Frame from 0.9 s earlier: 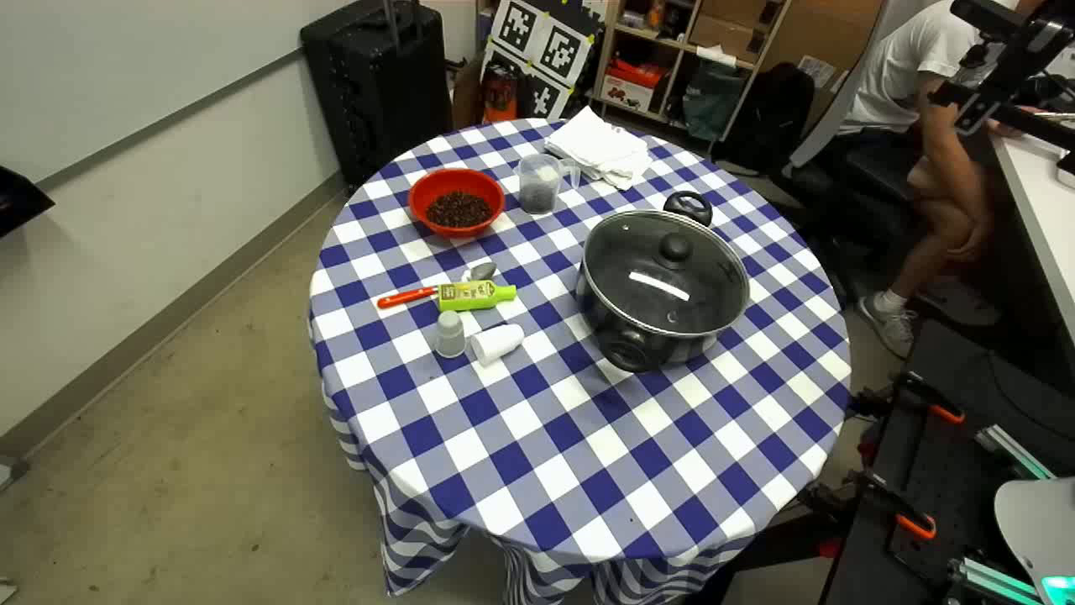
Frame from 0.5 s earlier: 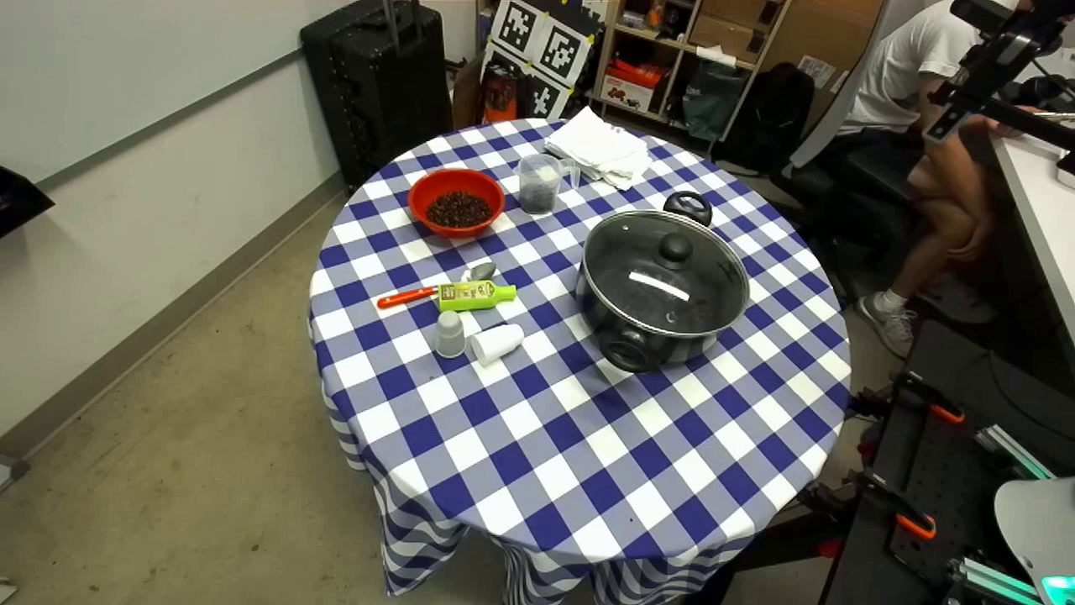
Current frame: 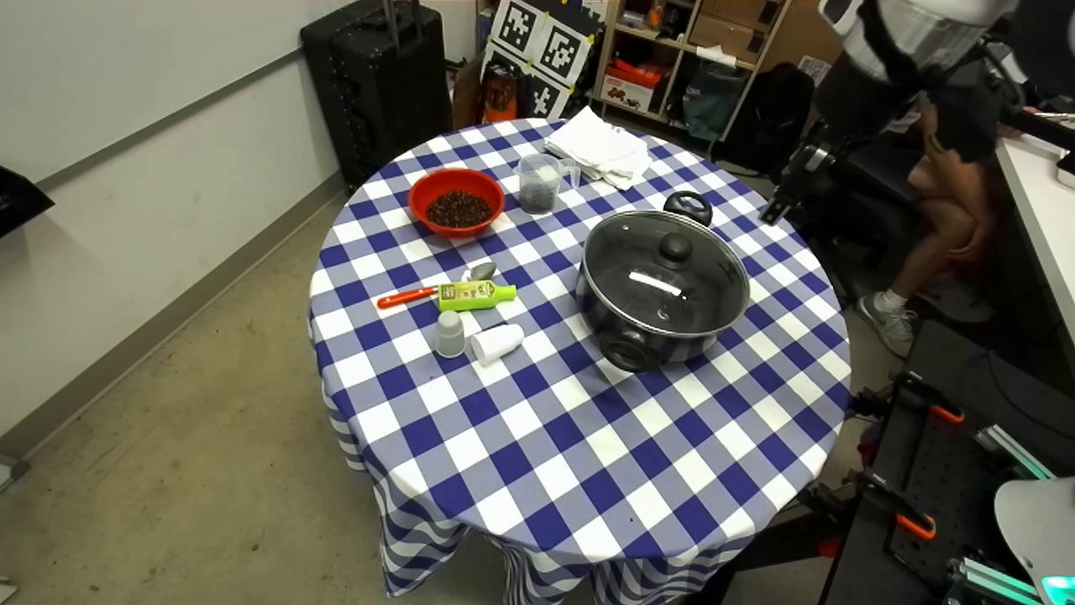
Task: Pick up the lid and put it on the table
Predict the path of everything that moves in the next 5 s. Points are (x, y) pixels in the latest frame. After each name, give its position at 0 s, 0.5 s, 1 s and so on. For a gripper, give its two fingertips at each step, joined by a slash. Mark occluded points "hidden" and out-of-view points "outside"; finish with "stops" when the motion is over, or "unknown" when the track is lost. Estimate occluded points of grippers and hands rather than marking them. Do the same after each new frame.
glass pot lid with black knob: (665, 272) (665, 272) (665, 272) (665, 272) (665, 275) (667, 269) (670, 255) (701, 239) (785, 262) (842, 285) (837, 290)
gripper: (788, 183)/(766, 218) (719, 221)/(701, 253) (690, 220)/(672, 251) (685, 233)/(668, 265) (682, 245)/(672, 266) (682, 246)/(673, 263) (678, 236)/(673, 255) (720, 204)/(716, 223) (814, 231)/(806, 246) (872, 269)/(857, 278) (863, 276)/(842, 279)

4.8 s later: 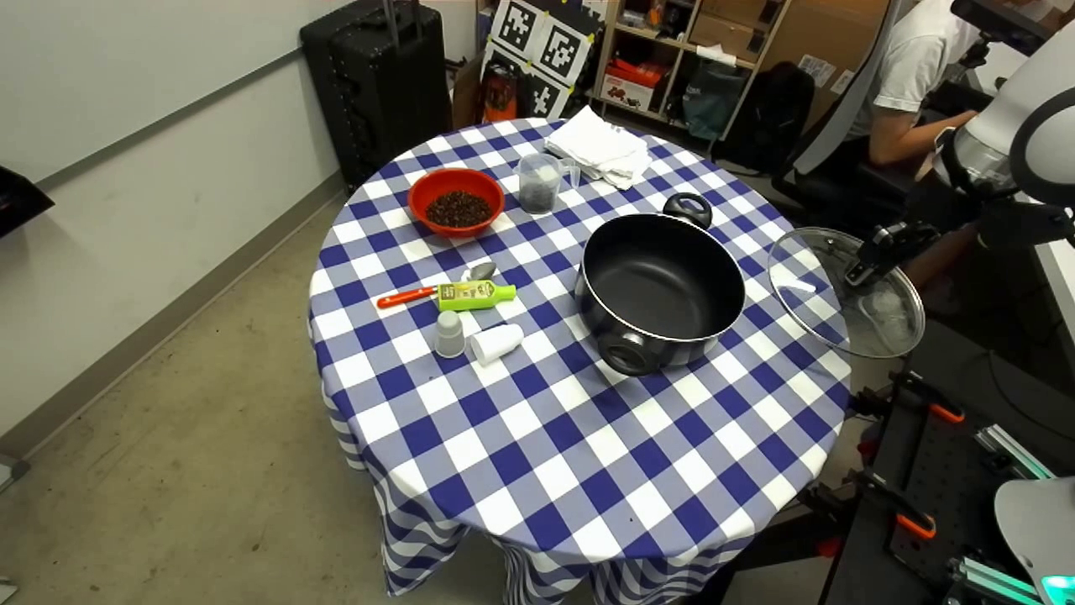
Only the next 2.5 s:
glass pot lid with black knob: (847, 292) (823, 286) (796, 287) (779, 286) stops
gripper: (870, 276)/(850, 281) (847, 274)/(825, 274) (812, 272)/(790, 271) (794, 271)/(772, 269) (795, 271)/(765, 268) unknown

